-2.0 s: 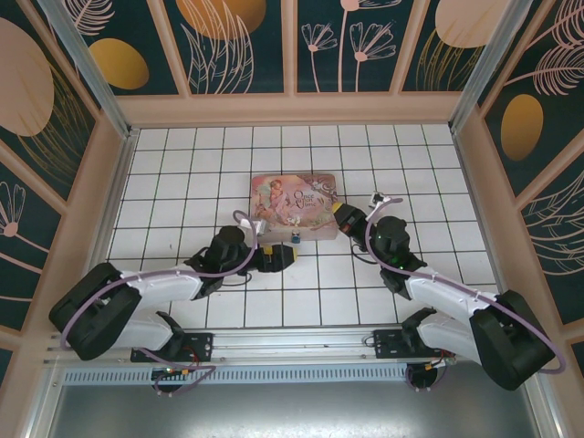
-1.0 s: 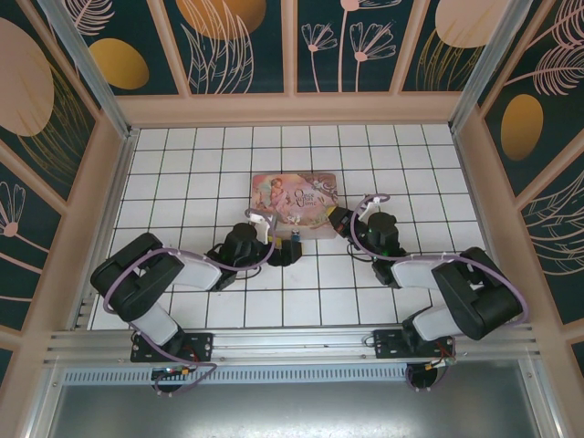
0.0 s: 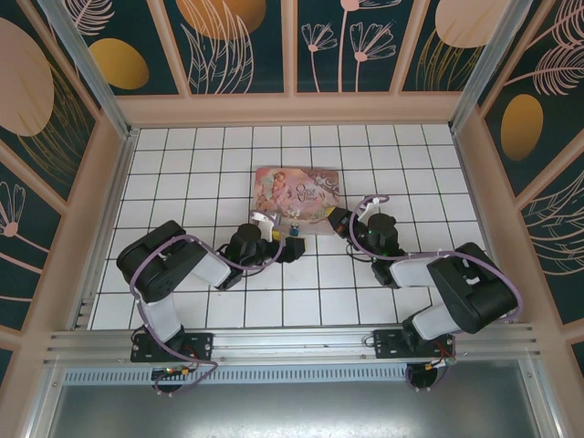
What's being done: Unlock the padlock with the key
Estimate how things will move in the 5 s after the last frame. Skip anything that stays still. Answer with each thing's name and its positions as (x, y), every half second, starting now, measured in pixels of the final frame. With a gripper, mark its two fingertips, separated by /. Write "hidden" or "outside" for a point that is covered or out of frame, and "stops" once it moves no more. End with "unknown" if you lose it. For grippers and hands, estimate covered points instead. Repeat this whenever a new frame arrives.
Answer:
pink storybook tin box: (296, 200) (299, 196) (301, 195) (303, 194) (305, 193) (307, 193) (307, 193) (307, 192) (307, 189) (308, 187) (308, 183)
small blue padlock: (294, 230) (297, 225) (299, 224) (302, 223) (304, 222) (307, 221) (306, 221) (306, 221) (307, 219) (308, 216) (308, 214)
robot's left gripper: (284, 235)/(305, 240) (293, 230)/(312, 235) (295, 228)/(315, 233) (300, 227)/(318, 232) (305, 224)/(321, 228) (299, 226)/(317, 230) (292, 222)/(312, 229) (297, 225)/(317, 233) (298, 223)/(318, 231) (301, 217)/(323, 225) (306, 214)/(325, 221)
robot's right gripper: (329, 210)/(329, 210) (328, 211)/(328, 211) (328, 211)/(328, 211) (328, 211)/(328, 211) (328, 211)/(328, 211) (333, 203)/(333, 203) (349, 187)/(349, 187) (346, 193)/(346, 193) (344, 195)/(344, 195) stops

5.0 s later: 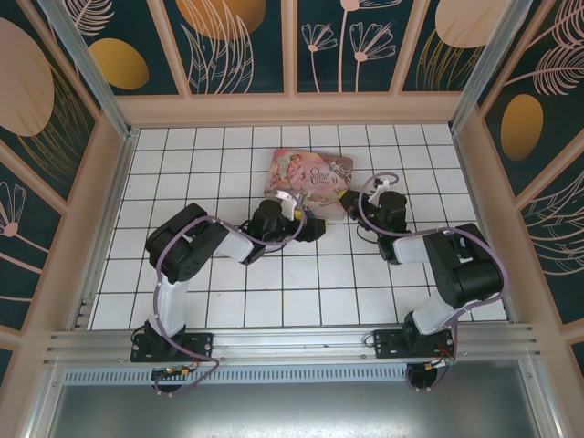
pink storybook tin box: (308, 183) (308, 183) (308, 183) (308, 183) (308, 183) (308, 183) (308, 183) (308, 183) (312, 189) (317, 196) (319, 198)
robot's left gripper: (306, 214)/(325, 221) (307, 214)/(325, 219) (308, 215)/(324, 219) (306, 214)/(321, 216) (304, 215)/(314, 216) (305, 216)/(311, 216) (308, 215)/(310, 215) (308, 215)/(309, 215) (306, 222)/(307, 221) (307, 228)/(308, 228) (308, 226)/(308, 226)
robot's right gripper: (341, 193)/(341, 194) (339, 193)/(339, 193) (337, 192)/(337, 192) (334, 192)/(334, 192) (333, 192)/(333, 192) (333, 192)/(333, 192) (332, 191)/(332, 191) (326, 191)/(326, 192) (322, 222)/(322, 222) (330, 248)/(330, 248) (332, 248)/(332, 248)

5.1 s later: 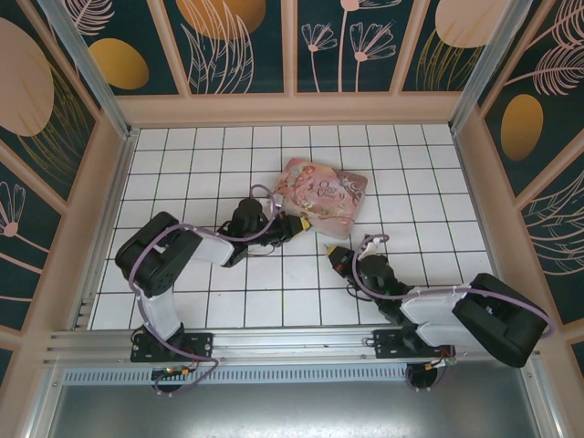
robot's right gripper: (331, 249)/(331, 249) (333, 239)/(333, 239) (321, 245)/(321, 245) (315, 236)/(315, 237) (316, 234)/(316, 234) (316, 229)/(316, 229) (315, 228)/(315, 228) (315, 229)/(315, 229) (315, 229)/(315, 229) (315, 229)/(315, 229) (318, 232)/(318, 232)

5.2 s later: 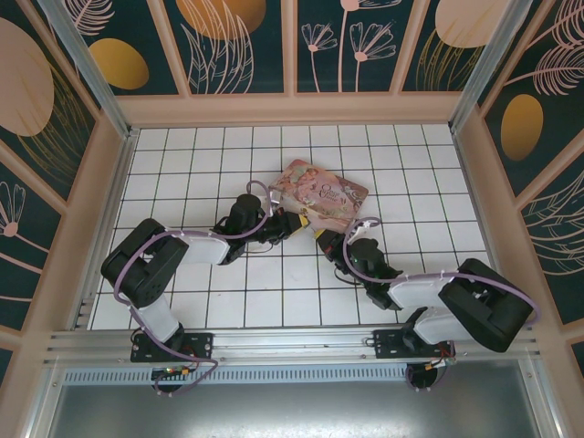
pink storybook tin box: (318, 198) (318, 197) (318, 196) (315, 195) (311, 193) (303, 190) (298, 187) (300, 189) (301, 193) stops
small blue padlock: (304, 219) (304, 219) (303, 218) (302, 215) (300, 211) (296, 206) (295, 205) (296, 208) (295, 213) stops
small silver key: (311, 227) (311, 228) (309, 226) (309, 223) (307, 220) (303, 215) (302, 214) (305, 214) (304, 219) stops
robot's left gripper: (304, 223)/(305, 222) (304, 223)/(305, 222) (304, 223)/(305, 222) (303, 221)/(304, 221) (303, 215)/(304, 214) (299, 210)/(300, 209) (297, 210)/(297, 209) (299, 213)/(299, 212) (297, 217)/(297, 216) stops
robot's right gripper: (318, 233)/(318, 233) (315, 233)/(315, 233) (315, 229)/(315, 229) (314, 227)/(314, 227) (315, 220)/(315, 220) (307, 215)/(307, 215) (307, 213)/(307, 214) (312, 209)/(312, 209) (310, 218)/(310, 218) (305, 224)/(305, 224) (312, 220)/(312, 220)

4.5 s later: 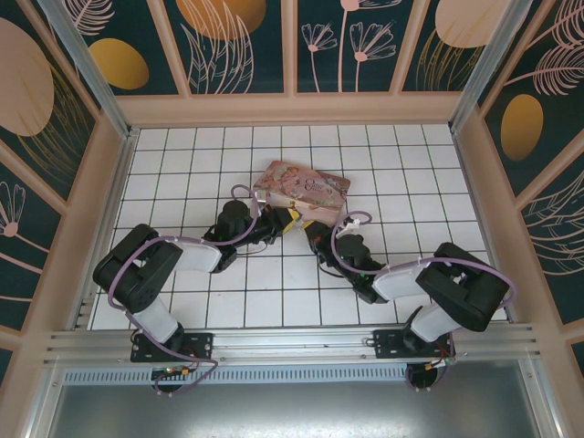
pink storybook tin box: (301, 194) (303, 195) (302, 194) (298, 190) (291, 185) (286, 183) (290, 186) (301, 194) (302, 196) stops
small blue padlock: (294, 214) (296, 214) (295, 212) (291, 209) (286, 207) (282, 205) (287, 211) (292, 218) stops
small silver key: (301, 224) (304, 221) (302, 219) (298, 216) (293, 214) (289, 212) (295, 219) (299, 226) (300, 228) (300, 229) hidden
robot's left gripper: (296, 217)/(297, 216) (298, 218)/(299, 217) (298, 217)/(299, 216) (295, 212)/(296, 211) (289, 211)/(290, 210) (285, 210)/(286, 209) (291, 215)/(292, 214) (294, 224)/(295, 223) stops
robot's right gripper: (305, 224)/(305, 224) (312, 220)/(312, 220) (309, 219)/(309, 220) (304, 212)/(304, 212) (297, 210)/(297, 210) (293, 209)/(293, 209) (292, 206)/(298, 215) (302, 217)/(313, 229) (300, 235)/(314, 237) (309, 246)/(320, 244) (308, 242)/(319, 239)

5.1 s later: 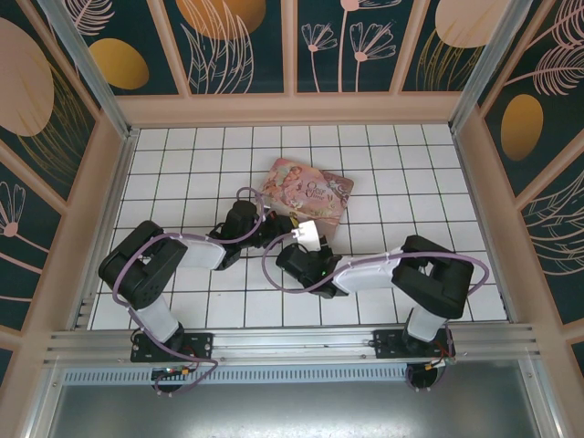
robot's right gripper: (307, 240)/(318, 237) (306, 230)/(316, 227) (304, 225)/(304, 225) (301, 225)/(301, 225) (302, 227)/(312, 226) (302, 234)/(314, 232) (301, 229)/(312, 225) (302, 229)/(311, 226) (303, 227)/(307, 226) (302, 226)/(304, 225) (300, 228)/(313, 228)

